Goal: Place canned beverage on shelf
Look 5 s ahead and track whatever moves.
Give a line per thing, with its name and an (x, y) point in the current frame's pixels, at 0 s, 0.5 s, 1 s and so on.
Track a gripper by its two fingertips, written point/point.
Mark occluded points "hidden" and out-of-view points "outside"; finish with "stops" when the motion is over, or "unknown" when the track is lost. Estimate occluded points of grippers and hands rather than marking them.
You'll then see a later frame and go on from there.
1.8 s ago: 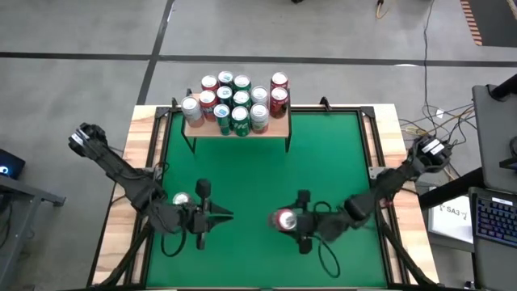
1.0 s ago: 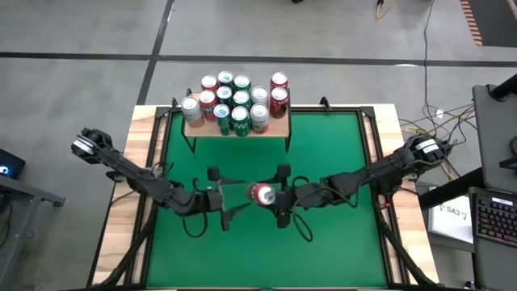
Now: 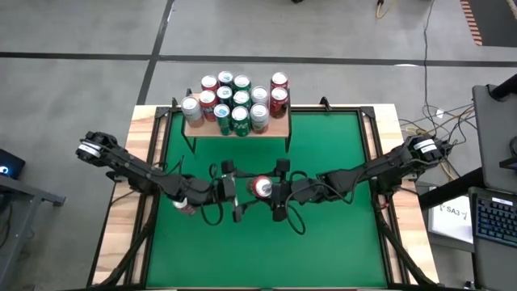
red soda can: (261, 187) (261, 184) (241, 169) (222, 154) (202, 139) (203, 133) (205, 127) (206, 123) stops
robot's left gripper: (259, 176)/(262, 198) (261, 174)/(265, 195) (262, 173)/(266, 190) (225, 142)/(237, 155) (196, 129)/(209, 138) (195, 121)/(209, 128) (197, 117)/(211, 124) (200, 115)/(214, 121) stops
robot's right gripper: (255, 196)/(257, 178) (255, 192)/(257, 175) (254, 193)/(257, 171) (260, 179)/(268, 156) (261, 179)/(268, 156) (260, 175)/(268, 152) stops

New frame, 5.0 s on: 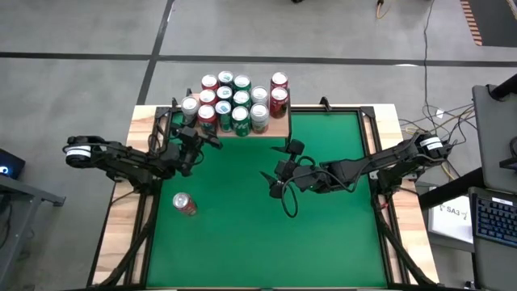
robot's left gripper: (200, 112)/(216, 118) (199, 112)/(216, 118) (197, 112)/(215, 117) (197, 111)/(215, 117) (197, 111)/(214, 117) (197, 111)/(216, 117) (193, 112)/(213, 119) (189, 126)/(209, 138) (194, 131)/(203, 138) (191, 116)/(191, 116) (194, 94)/(194, 94)
robot's right gripper: (260, 171)/(269, 148) (260, 171)/(269, 148) (260, 171)/(269, 148) (260, 171)/(269, 149) (260, 171)/(269, 149) (260, 171)/(269, 149) (260, 171)/(269, 149) (260, 176)/(269, 153) (265, 177)/(273, 154) (267, 181)/(271, 161) (270, 180)/(271, 165)

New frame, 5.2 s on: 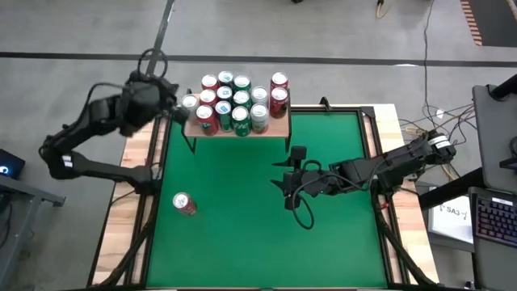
robot's left gripper: (180, 85)/(180, 85) (182, 96)/(182, 96) (189, 98)/(189, 98) (187, 99)/(187, 99) (185, 104)/(185, 104) (184, 99)/(184, 99) (183, 100)/(183, 100) (187, 107)/(187, 107) (187, 95)/(187, 95) (187, 96)/(187, 96) (185, 99)/(185, 99)

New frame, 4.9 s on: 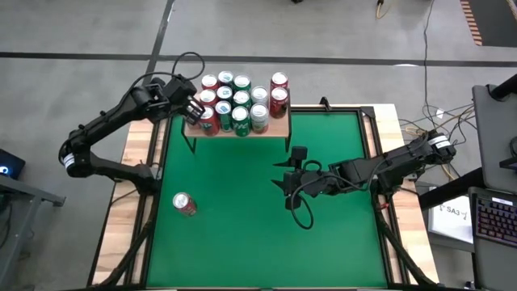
robot's left gripper: (185, 99)/(185, 99) (183, 99)/(183, 99) (199, 127)/(199, 127) (204, 126)/(204, 126) (206, 124)/(206, 124) (207, 120)/(207, 120) (206, 112)/(206, 112) (208, 149)/(208, 149) (181, 194)/(181, 194) (167, 213)/(167, 213) (171, 216)/(171, 216)
robot's right gripper: (271, 180)/(273, 166) (271, 180)/(273, 166) (271, 180)/(273, 166) (271, 180)/(273, 166) (271, 180)/(273, 166) (271, 180)/(273, 166) (271, 180)/(273, 166) (270, 180)/(273, 166) (241, 196)/(243, 182) (211, 201)/(213, 188) (202, 196)/(205, 184)

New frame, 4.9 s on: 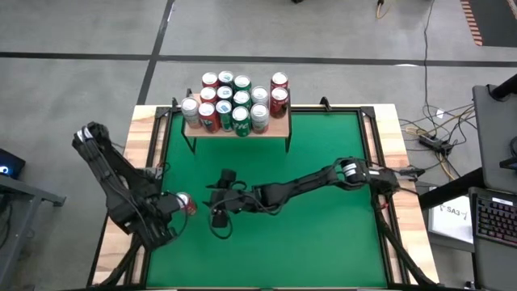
robot's left gripper: (170, 215)/(170, 215) (172, 215)/(172, 215) (175, 212)/(175, 212) (177, 208)/(177, 208) (174, 207)/(174, 207) (178, 217)/(178, 217) (184, 210)/(184, 210) (186, 206)/(186, 206) (190, 203)/(190, 203) (193, 195)/(193, 195) (187, 196)/(187, 196)
robot's right gripper: (202, 200)/(205, 187) (198, 194)/(201, 182) (192, 195)/(194, 183) (184, 198)/(186, 186) (189, 212)/(189, 200) (192, 207)/(192, 195) (185, 204)/(188, 186) (183, 200)/(187, 181) (179, 197)/(184, 178) (179, 192)/(180, 185) (213, 179)/(213, 179)

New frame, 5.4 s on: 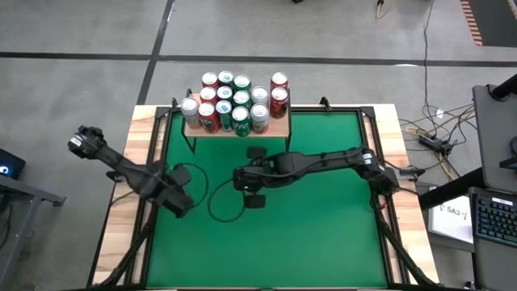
red soda can: hidden hidden hidden hidden hidden (183, 198) (198, 200) (227, 218) (242, 215) (245, 211) (245, 209)
robot's left gripper: (177, 189)/(177, 189) (173, 181)/(179, 188) (169, 180)/(181, 194) (173, 182)/(185, 195) (173, 183)/(185, 196) (177, 188)/(188, 200) (186, 189)/(195, 202) (227, 209)/(223, 230) (241, 204)/(237, 223) (245, 204)/(241, 222) (248, 199)/(244, 218)
robot's right gripper: (245, 176)/(245, 176) (255, 184)/(255, 184) (258, 185)/(258, 185) (258, 185)/(258, 185) (258, 185)/(258, 185) (258, 186)/(258, 186) (261, 199)/(261, 199) (259, 220)/(259, 220) (259, 222)/(259, 220) (258, 222)/(258, 203) (249, 221)/(249, 199)

